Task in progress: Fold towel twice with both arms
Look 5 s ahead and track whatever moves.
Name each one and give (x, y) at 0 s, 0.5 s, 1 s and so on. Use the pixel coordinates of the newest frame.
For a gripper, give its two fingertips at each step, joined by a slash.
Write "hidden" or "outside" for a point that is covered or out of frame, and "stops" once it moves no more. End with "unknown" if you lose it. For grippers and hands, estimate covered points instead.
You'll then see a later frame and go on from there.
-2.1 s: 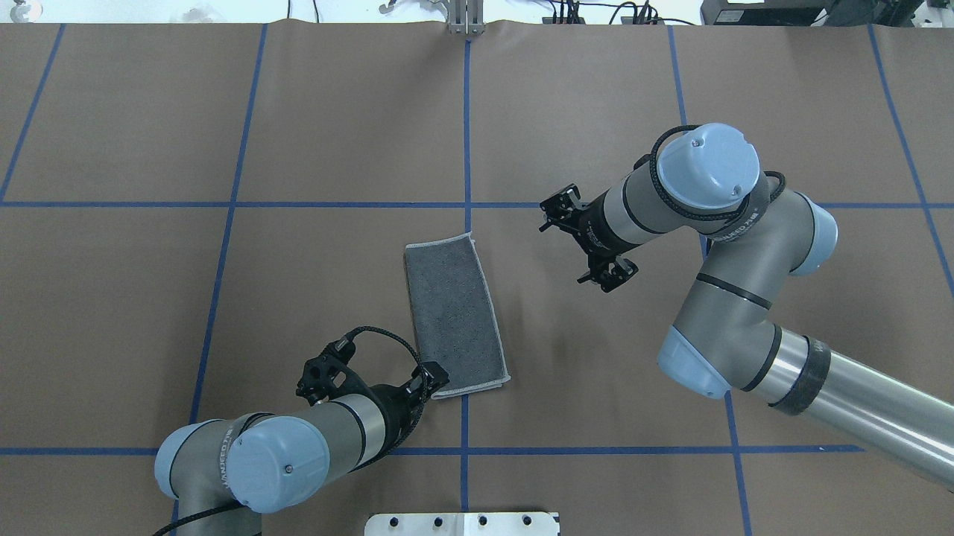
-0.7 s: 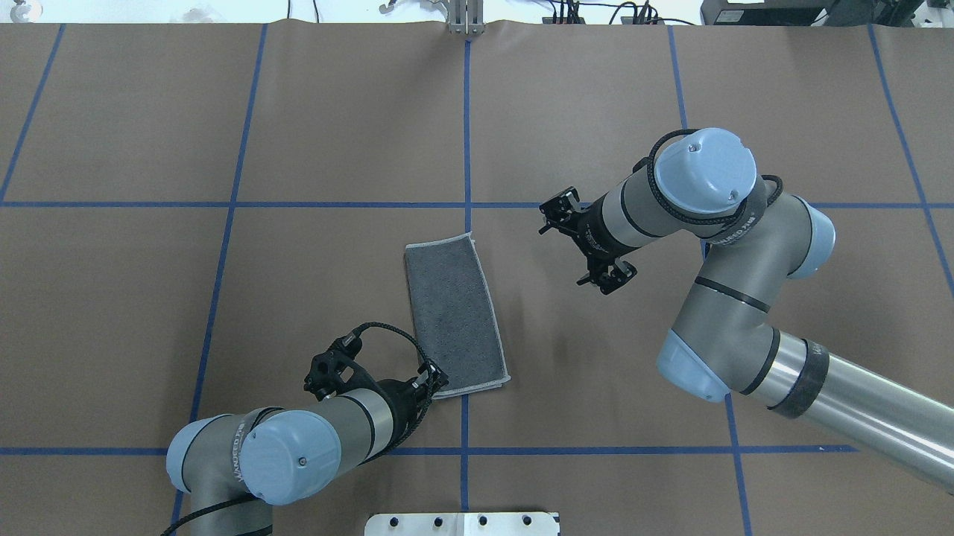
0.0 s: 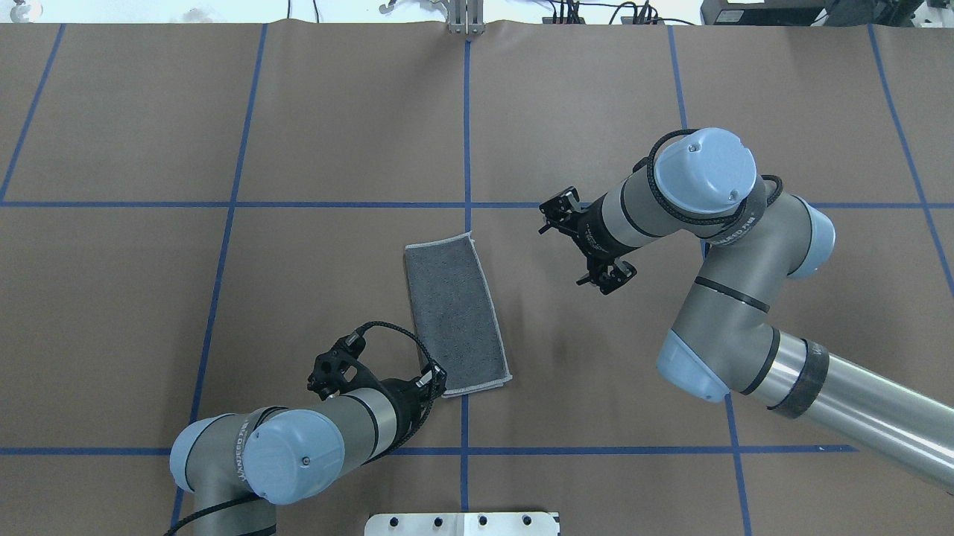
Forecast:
grey and pink towel: (456, 316) (456, 314) (454, 312) (452, 308) (450, 302) (453, 292) (460, 277) (461, 264) (461, 252) (459, 246) (457, 241)
robot's left gripper: (440, 387)/(440, 386) (441, 383)/(441, 383) (437, 379)/(438, 378) (424, 370)/(424, 369) (421, 356)/(421, 355) (423, 316)/(423, 315) (450, 280)/(450, 279) (460, 238)/(460, 237) (460, 214)/(460, 213) (450, 203)/(450, 202) (453, 195)/(453, 195)
robot's right gripper: (545, 233)/(580, 279) (545, 233)/(580, 279) (546, 233)/(581, 279) (546, 231)/(580, 277) (546, 230)/(581, 276) (547, 230)/(582, 276) (555, 230)/(590, 276) (594, 223)/(631, 266) stops

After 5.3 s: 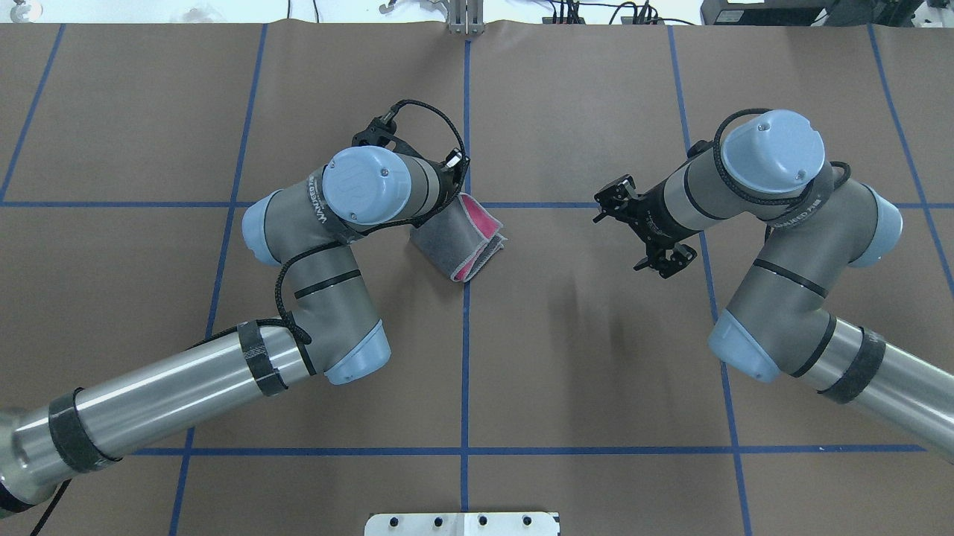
robot's left gripper: (452, 191)/(453, 190) (445, 184)/(465, 157) (439, 184)/(472, 139) (378, 209)/(410, 163) (347, 215)/(379, 168) stops
robot's right gripper: (599, 221)/(636, 264) (597, 220)/(634, 263) (567, 230)/(605, 271) (516, 221)/(552, 261) (488, 209)/(525, 238) (477, 206)/(512, 221) (478, 211)/(504, 220) (482, 215)/(504, 222) (485, 215)/(499, 220) (490, 217)/(495, 218) (492, 217)/(492, 217)

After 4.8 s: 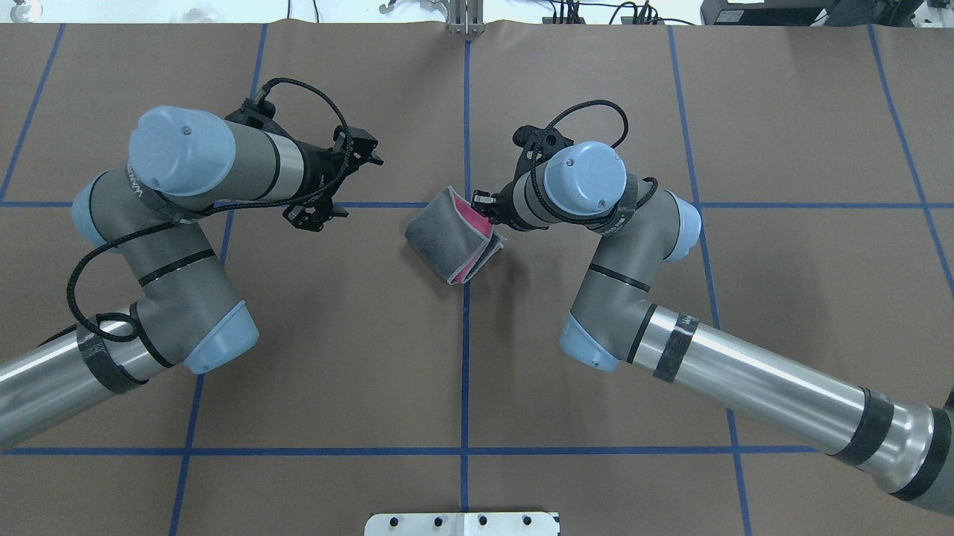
robot's right gripper: (493, 218)/(494, 218) (496, 220)/(496, 220) (502, 224)/(502, 224) (488, 216)/(517, 225) (461, 207)/(509, 225) (452, 217)/(500, 235) (453, 220)/(500, 237) (452, 224)/(500, 241) (461, 230)/(494, 241) (471, 234)/(499, 244) (471, 235)/(498, 244)

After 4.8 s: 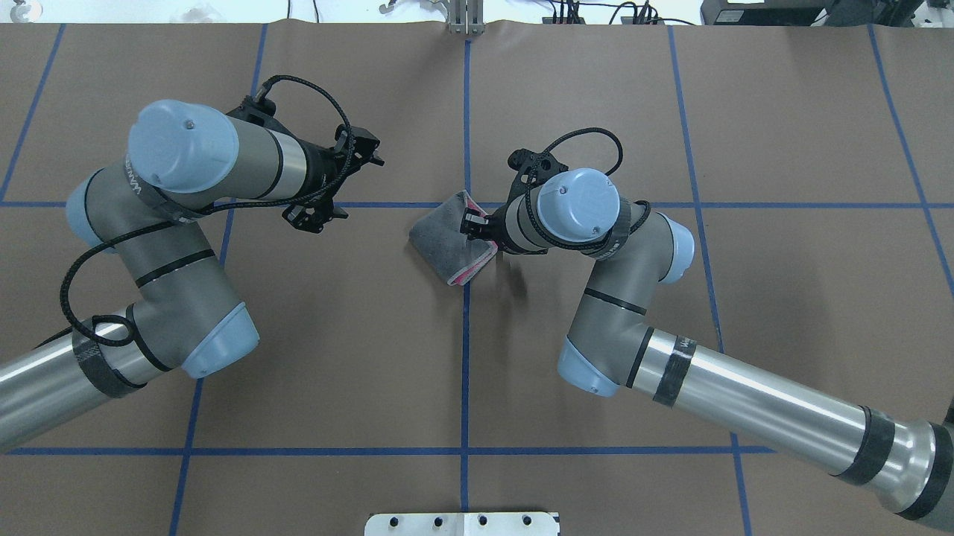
robot's left gripper: (344, 211)/(377, 163) (345, 211)/(378, 164) (346, 211)/(379, 164) (347, 211)/(380, 163) (349, 210)/(382, 162) (354, 207)/(387, 159) (354, 209)/(387, 160) (355, 208)/(388, 160) (357, 207)/(390, 159) (364, 205)/(397, 157) (390, 196)/(422, 149)
robot's right gripper: (472, 235)/(500, 244) (471, 237)/(495, 245) (472, 239)/(492, 246) (476, 242)/(487, 246) (482, 245)/(483, 245) (481, 245)/(481, 245) (483, 232)/(484, 233) (492, 224)/(492, 224) (493, 224)/(501, 227) (493, 212)/(538, 226) (562, 194)/(609, 209)

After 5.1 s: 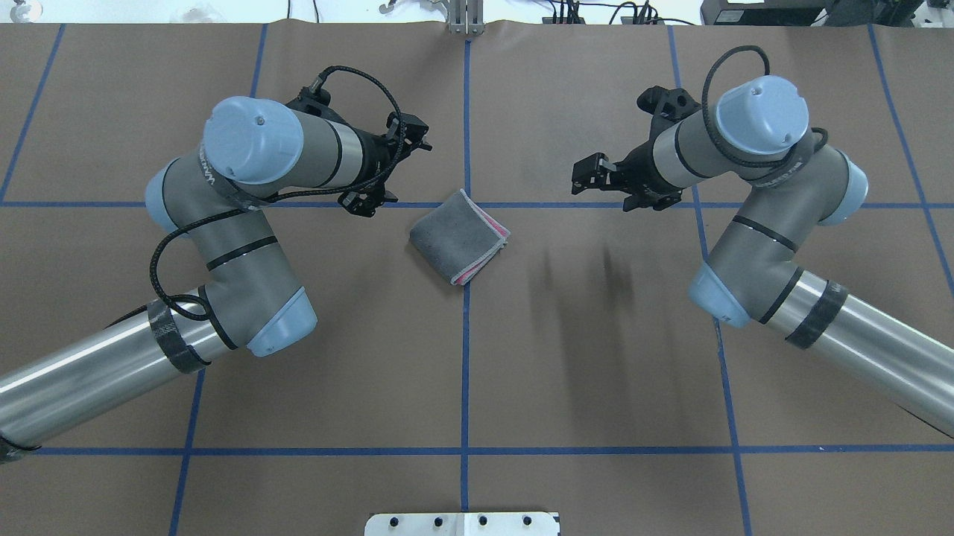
robot's left gripper: (395, 196)/(426, 149) (404, 215)/(430, 171) (410, 226)/(433, 185) (422, 222)/(444, 181) (424, 223)/(447, 183) (429, 222)/(454, 183) (427, 224)/(453, 186) (427, 224)/(453, 187) (426, 225)/(452, 188) (431, 220)/(457, 182) (403, 211)/(429, 168)
robot's right gripper: (577, 189)/(624, 205) (615, 180)/(662, 196) (623, 183)/(669, 199) (624, 184)/(670, 200) (625, 185)/(671, 201) (625, 184)/(671, 200) (624, 184)/(671, 200) (624, 185)/(671, 200) (624, 185)/(670, 200) (624, 184)/(671, 200) (646, 174)/(693, 191)

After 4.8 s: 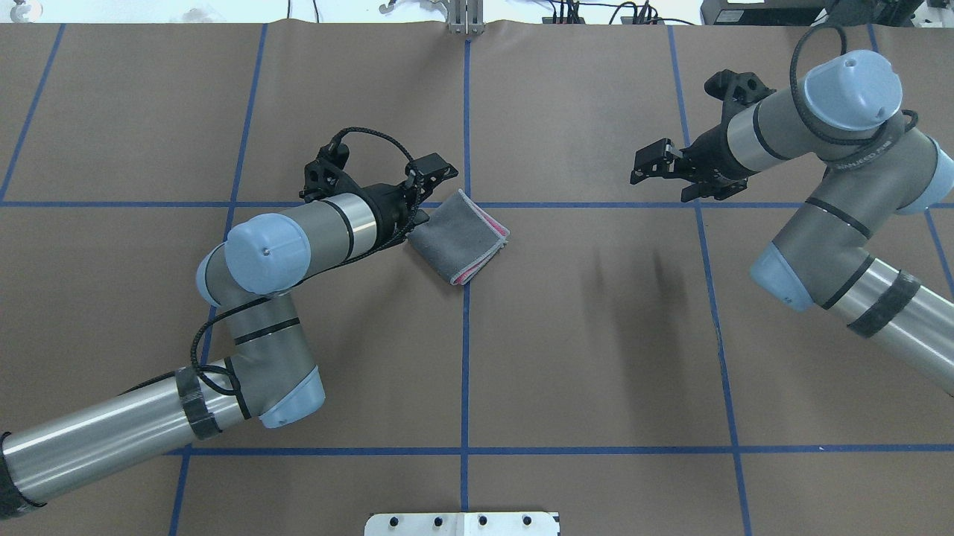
robot's left gripper: (425, 213)/(451, 172) (319, 203)/(351, 162) (138, 201)/(187, 183) outside/(56, 220) outside outside outside outside stops
robot's right gripper: (634, 179)/(680, 196) (685, 166)/(732, 181) (801, 160)/(850, 167) (888, 160)/(942, 156) (933, 175)/outside outside outside stops

